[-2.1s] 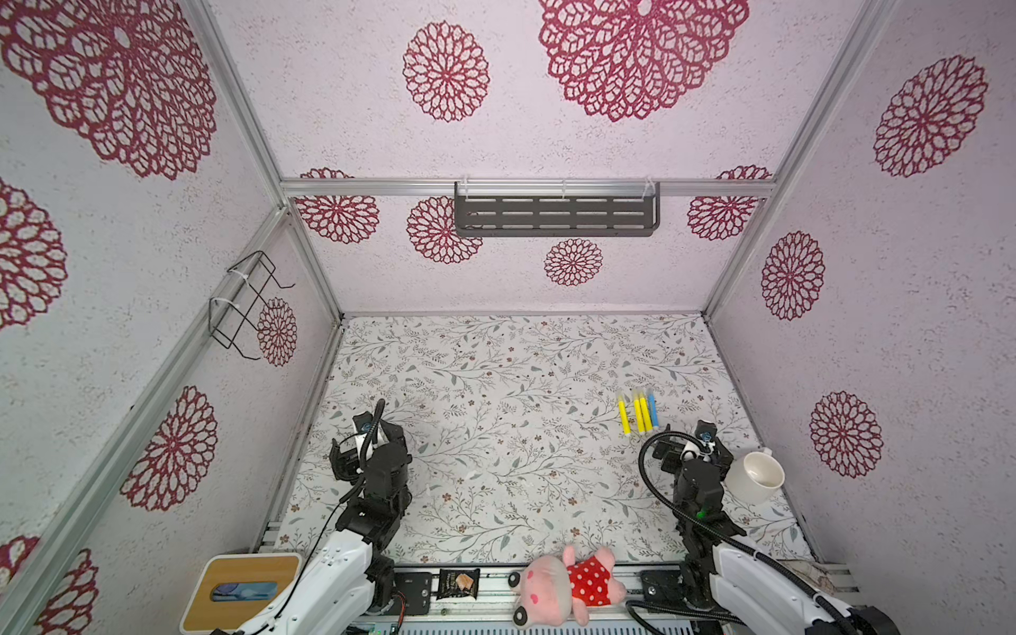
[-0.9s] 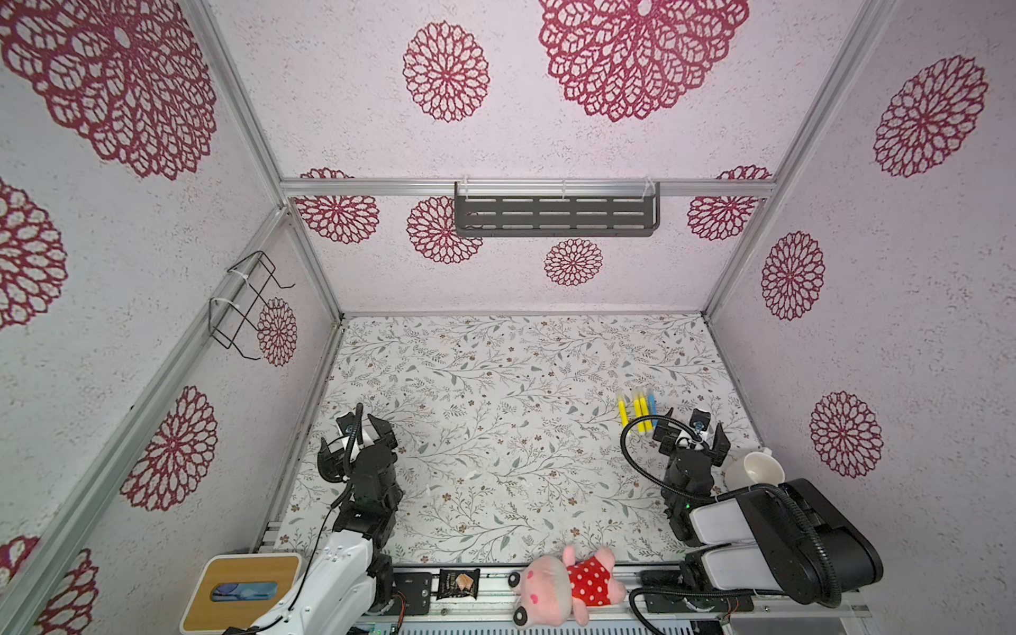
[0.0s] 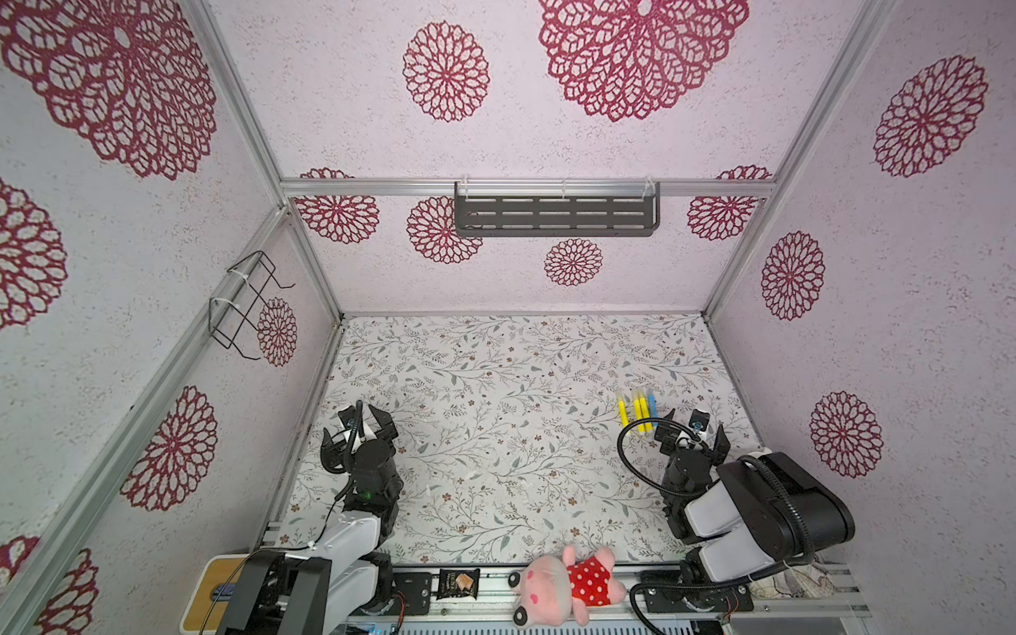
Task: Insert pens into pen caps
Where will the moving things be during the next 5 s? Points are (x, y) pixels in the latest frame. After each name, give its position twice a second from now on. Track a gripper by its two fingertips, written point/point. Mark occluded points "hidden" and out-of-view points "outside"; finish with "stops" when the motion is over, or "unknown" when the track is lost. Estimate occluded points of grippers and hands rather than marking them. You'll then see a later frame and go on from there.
robot's left gripper: (326, 431)/(368, 409) (325, 426)/(367, 405) (327, 418)/(369, 398) (340, 415)/(381, 398) (353, 404)/(395, 395) (354, 393)/(394, 386) (351, 406)/(392, 398) (351, 402)/(392, 393) (349, 391)/(389, 382) stops
robot's right gripper: (675, 411)/(720, 426) (674, 411)/(719, 426) (667, 412)/(712, 423) (665, 409)/(710, 419) (662, 392)/(705, 400) (661, 397)/(702, 404) stops

